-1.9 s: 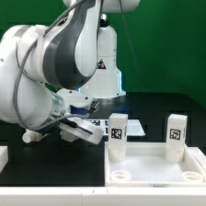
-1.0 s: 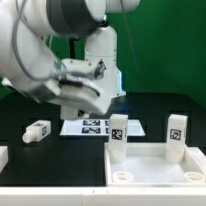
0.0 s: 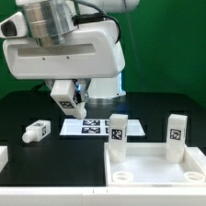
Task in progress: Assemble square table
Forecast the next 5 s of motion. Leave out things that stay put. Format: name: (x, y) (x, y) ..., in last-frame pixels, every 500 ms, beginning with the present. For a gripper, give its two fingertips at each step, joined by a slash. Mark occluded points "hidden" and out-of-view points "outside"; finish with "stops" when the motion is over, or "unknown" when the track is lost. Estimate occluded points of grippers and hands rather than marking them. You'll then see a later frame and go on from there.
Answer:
white table leg with tags: (69, 99) (109, 100) (150, 101) (158, 109) (170, 115) (202, 128) (198, 142) (197, 148) (197, 153) (198, 156) (198, 156)
gripper: (65, 102)/(79, 102) (95, 100)/(112, 99) (143, 103)/(160, 102) (152, 110)/(171, 110) (162, 118)/(181, 118) (195, 129)/outside (187, 143)/outside (186, 148)/(204, 149) (187, 155)/outside (187, 158)/outside (178, 158)/outside

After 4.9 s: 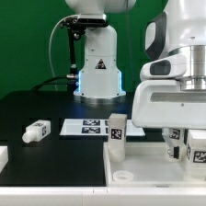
gripper: (184, 158)/outside (174, 145)/outside (172, 143)/outside (178, 138)/outside (180, 138)/outside (191, 139)/outside (197, 139)/outside (203, 140)/outside (195, 141)/outside (189, 142)/outside (189, 142)/outside

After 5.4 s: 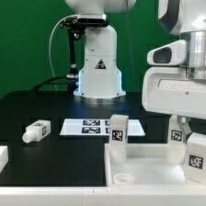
gripper: (199, 144)/outside (202, 146)/outside outside (194, 143)/outside (187, 143)/outside (176, 152)/outside (182, 152)/outside (192, 149)/outside (191, 152)/(201, 159) (191, 152)/(203, 161) (185, 153)/outside

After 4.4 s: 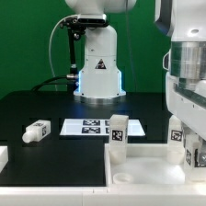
gripper: (192, 151)/(202, 160) (187, 153)/outside (178, 151)/outside (185, 147)/outside (192, 148)/outside (203, 149)/outside (203, 149)/outside (199, 142)/outside (181, 147)/outside (177, 150)/outside (186, 150)/(204, 155)

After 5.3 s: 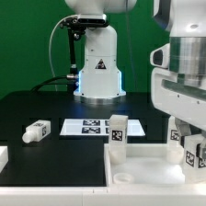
gripper: (189, 147)/(202, 154) (192, 149)/(195, 156) (187, 147)/outside (180, 149)/outside (179, 149)/outside (190, 149)/outside (192, 147)/(202, 154) (196, 146)/(197, 153) (195, 147)/(195, 154) (188, 122)/(191, 134) (188, 124)/(192, 137)

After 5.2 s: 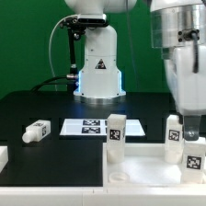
gripper: (182, 124)/(190, 137) (143, 112)/(166, 119) (123, 116)/(156, 120) (82, 113)/(114, 115) (60, 115)/(88, 119) (47, 115)/(72, 119) (34, 112)/(59, 114) (28, 116)/(56, 116) (22, 120)/(48, 121) (23, 128)/(47, 131) (26, 131)/(48, 135)

